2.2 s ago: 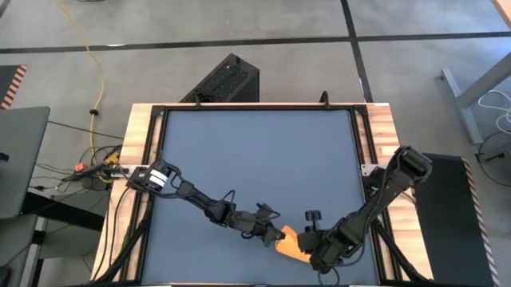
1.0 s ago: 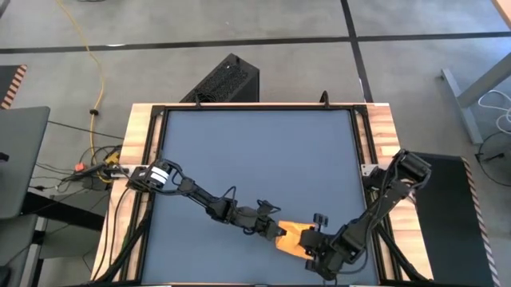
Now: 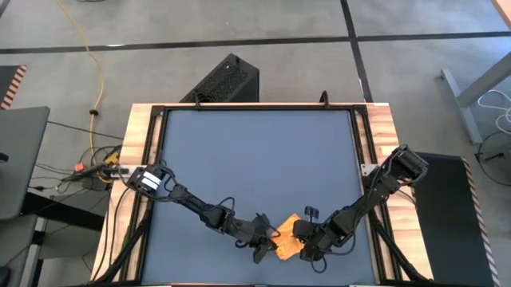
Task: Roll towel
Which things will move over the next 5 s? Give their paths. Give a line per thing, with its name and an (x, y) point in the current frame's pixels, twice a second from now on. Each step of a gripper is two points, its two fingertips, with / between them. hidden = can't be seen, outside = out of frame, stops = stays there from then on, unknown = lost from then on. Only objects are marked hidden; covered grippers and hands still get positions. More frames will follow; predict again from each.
orange towel: (289, 236) (287, 235) (287, 235) (287, 235) (287, 235) (286, 240) (283, 243) (282, 244) (281, 247) (280, 248) (280, 254)
robot's left gripper: (270, 250)/(270, 250) (261, 239)/(261, 241) (280, 236)/(279, 242) (284, 231)/(280, 241) (282, 239)/(281, 241) (276, 249)/(276, 249) (269, 253)/(269, 253) (267, 255)/(267, 255) (263, 258)/(263, 258) (263, 259)/(263, 259) (264, 264)/(264, 264)
robot's right gripper: (296, 234)/(296, 233) (295, 233)/(295, 232) (292, 233)/(292, 231) (292, 233)/(292, 231) (292, 233)/(292, 232) (296, 234)/(296, 229) (311, 244)/(305, 236) (304, 241)/(298, 235) (307, 241)/(302, 234) (294, 245)/(289, 239) (296, 251)/(295, 249)

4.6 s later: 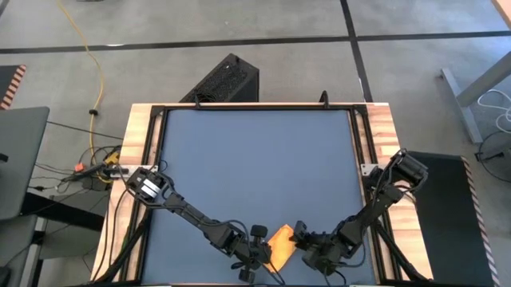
orange towel: (280, 248) (280, 255) (281, 257) (275, 247) (275, 247) (275, 246) (274, 246) (275, 243) (275, 244) (252, 227) (228, 211)
robot's left gripper: (263, 259)/(263, 259) (264, 267)/(264, 267) (261, 266)/(261, 267) (257, 239)/(257, 242) (276, 240)/(276, 249) (279, 241)/(281, 252) (265, 236)/(268, 247) (261, 243)/(264, 248) (266, 249)/(266, 249) (272, 260)/(272, 260) (241, 223)/(241, 224)
robot's right gripper: (294, 245)/(289, 239) (298, 253)/(297, 253) (296, 254)/(296, 254) (289, 242)/(289, 241) (288, 241)/(288, 240) (287, 240)/(287, 240) (288, 241)/(288, 239) (292, 234)/(292, 232) (299, 247)/(298, 244) (305, 258)/(304, 255) (296, 259)/(296, 256)

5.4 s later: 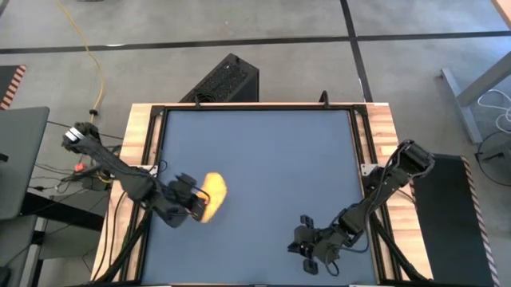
orange towel: (210, 198) (170, 186) (180, 202) (190, 214) (203, 222) (204, 225) (202, 228) stops
robot's left gripper: (207, 200)/(207, 200) (163, 191)/(163, 191) (180, 212)/(180, 212) (197, 225)/(197, 225) (205, 231)/(207, 232) (201, 229)/(207, 235) (196, 232)/(202, 238) (194, 228)/(199, 236) (190, 229)/(195, 237) (191, 222)/(196, 231) (220, 238)/(221, 240)
robot's right gripper: (288, 252)/(288, 248) (287, 253)/(287, 249) (288, 253)/(288, 250) (287, 253)/(287, 249) (282, 252)/(282, 248) (263, 234)/(262, 231) (256, 225)/(255, 221) (256, 228)/(256, 225) stops

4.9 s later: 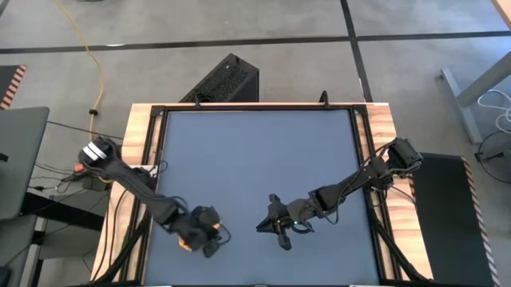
orange towel: (200, 230) (199, 230) (196, 228) (192, 225) (188, 222) (182, 221) (179, 221) stops
robot's left gripper: (220, 234)/(222, 239) (215, 227)/(215, 227) (200, 214)/(200, 214) (196, 205)/(196, 205) (206, 228)/(206, 228) (189, 227)/(189, 227) (201, 229)/(201, 229) (229, 221)/(229, 221) (234, 182)/(234, 182) (192, 160)/(192, 160) (189, 173)/(189, 173)
robot's right gripper: (257, 231)/(257, 228) (260, 232)/(259, 229) (260, 232)/(260, 229) (263, 238)/(263, 235) (260, 235)/(260, 232) (260, 235)/(260, 232) (260, 235)/(260, 232) (256, 232)/(255, 229) (250, 193)/(250, 191) (269, 157)/(269, 156) (282, 149)/(282, 149)

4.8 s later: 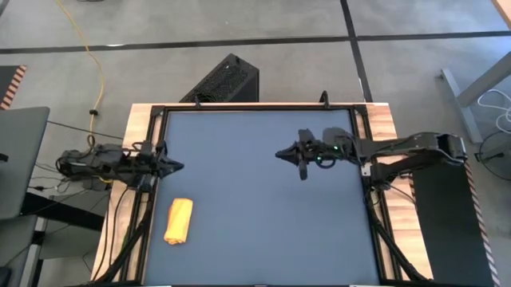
robot's left gripper: (184, 166)/(184, 166) (196, 175)/(196, 175) (200, 172)/(200, 172) (200, 171)/(200, 171) (200, 175)/(200, 175) (200, 176)/(200, 176) stops
robot's right gripper: (276, 154)/(276, 154) (288, 151)/(288, 151) (301, 148)/(301, 148) (304, 143)/(304, 143) (303, 145)/(303, 145) (301, 150)/(301, 150) (302, 155)/(302, 155) (311, 164)/(311, 163) stops

